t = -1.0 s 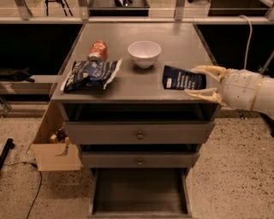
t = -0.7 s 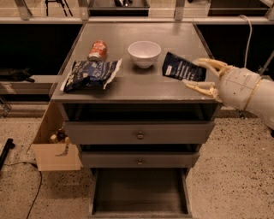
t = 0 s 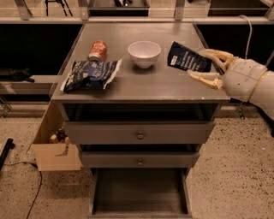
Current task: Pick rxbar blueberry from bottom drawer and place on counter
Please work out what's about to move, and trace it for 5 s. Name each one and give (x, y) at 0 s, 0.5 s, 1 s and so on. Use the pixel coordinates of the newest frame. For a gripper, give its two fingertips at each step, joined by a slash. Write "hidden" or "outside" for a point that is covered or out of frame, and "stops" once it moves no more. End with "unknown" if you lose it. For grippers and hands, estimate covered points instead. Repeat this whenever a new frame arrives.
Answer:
dark blue rxbar: (188, 59) (190, 46) (192, 34) (191, 29) (185, 36) (178, 41) (171, 43) (174, 46) (178, 55) (180, 59) (182, 62)
robot gripper: (199, 52)/(187, 71) (200, 40)/(190, 58) (202, 27)/(192, 46) (201, 21)/(192, 40) (194, 28)/(185, 46) (186, 33)/(178, 51) (179, 35)/(172, 53) (181, 38)/(174, 55) (185, 47)/(179, 63) (187, 51)/(180, 66) (188, 54)/(182, 70)

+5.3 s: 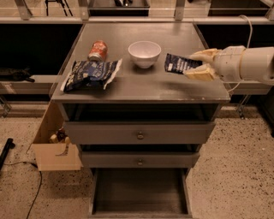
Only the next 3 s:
dark blue rxbar: (183, 65) (188, 66) (177, 70) (175, 73) stops
robot gripper: (189, 56)/(183, 72) (193, 56)/(189, 72) (182, 59)/(179, 76) (179, 62)/(176, 79) stops

